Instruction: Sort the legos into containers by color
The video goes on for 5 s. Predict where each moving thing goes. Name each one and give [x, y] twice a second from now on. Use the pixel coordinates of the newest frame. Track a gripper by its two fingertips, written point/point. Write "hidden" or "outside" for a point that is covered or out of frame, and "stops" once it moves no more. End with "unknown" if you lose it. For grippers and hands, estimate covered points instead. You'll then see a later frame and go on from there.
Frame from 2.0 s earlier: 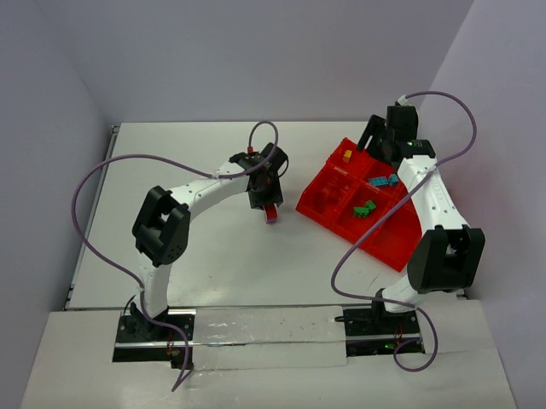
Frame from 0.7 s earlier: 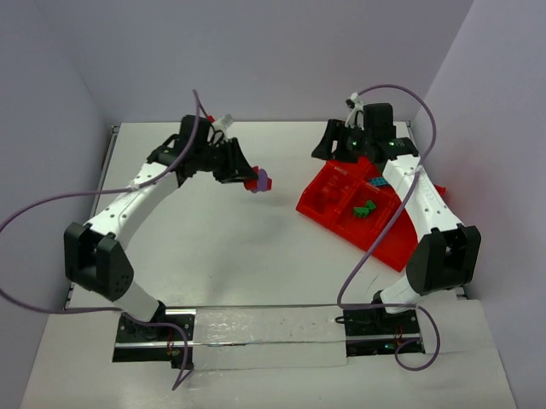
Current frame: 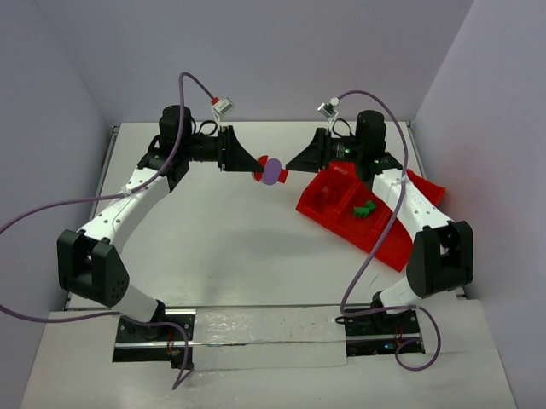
red curved lego: [259, 169] [259, 168] [258, 166] [256, 164] [249, 158] [249, 155] [301, 174] [322, 182] [328, 191] stops
purple oval lego: [271, 171] [270, 172] [269, 170] [268, 169] [267, 167] [285, 159] [355, 133] [388, 137] [389, 141] [321, 154] [286, 165]
small red lego brick: [282, 176] [281, 176] [280, 175] [278, 173] [278, 172] [295, 165] [360, 142] [389, 147] [390, 151] [327, 162] [296, 172]
robot's left gripper: [262, 168]/[263, 167] [261, 168]/[262, 168] [259, 165]/[260, 165] [259, 163]/[259, 163] [247, 155]/[247, 154] [245, 148]/[248, 147] [307, 182]/[313, 181] [324, 184]/[331, 182] [319, 177]/[338, 173] [245, 147]/[257, 142] [258, 167]/[258, 169]
robot's right gripper: [286, 166]/[288, 164] [284, 174]/[282, 170] [279, 178]/[277, 175] [277, 176]/[275, 175] [276, 178]/[274, 176] [295, 158]/[296, 158] [365, 140]/[376, 142] [385, 149]/[397, 152] [381, 153]/[393, 156] [319, 166]/[326, 165] [293, 176]/[295, 173]

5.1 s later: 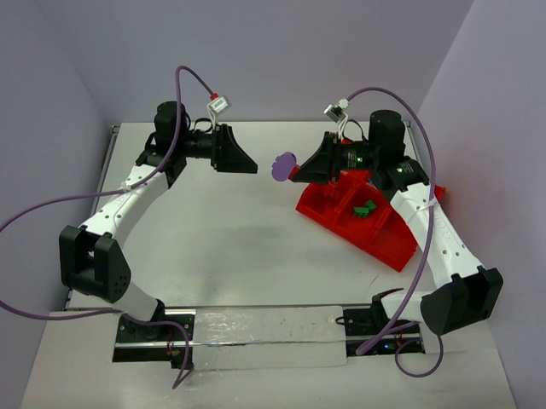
purple oval lego: [284, 166] [279, 170] [275, 174] [265, 171] [247, 162] [246, 152] [247, 158] [265, 155] [326, 191] [383, 233] [407, 233]
small red lego brick: [294, 174] [290, 177] [286, 180] [290, 182] [301, 185] [334, 182] [328, 187] [328, 187] hidden hidden [328, 187]
robot's left gripper: [258, 167]/[257, 169] [269, 170]/[263, 175] [278, 170]/[273, 174] [278, 172]/[277, 174] [251, 159]/[250, 159] [247, 149]/[251, 148] [247, 157]/[253, 155] [266, 154]/[272, 153] [334, 187]/[340, 187] [385, 232]/[390, 233] [408, 231]/[413, 232]
robot's right gripper: [291, 177]/[293, 174] [284, 183]/[285, 180] [282, 185]/[283, 182] [282, 186]/[283, 182] [296, 189]/[300, 187] [329, 182]/[339, 184] [325, 184]/[345, 187] [326, 166]/[349, 170] [374, 118]/[400, 127] [366, 128]/[392, 136] [367, 132]/[393, 139]

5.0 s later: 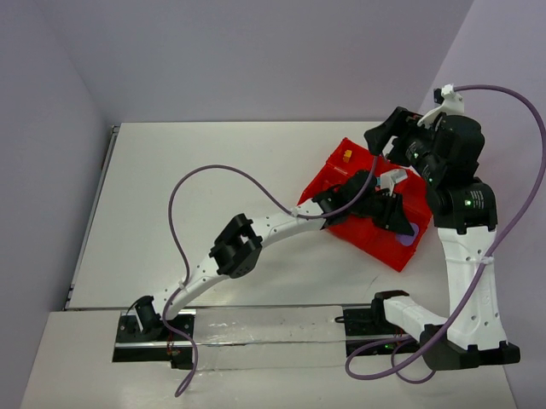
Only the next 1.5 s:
purple oval lego: [407, 233] [402, 225] [397, 244] [394, 234]
robot's left gripper: [408, 231]/[413, 232] [401, 221]/[408, 224] [392, 219]/[409, 226] [344, 173]/[367, 184]

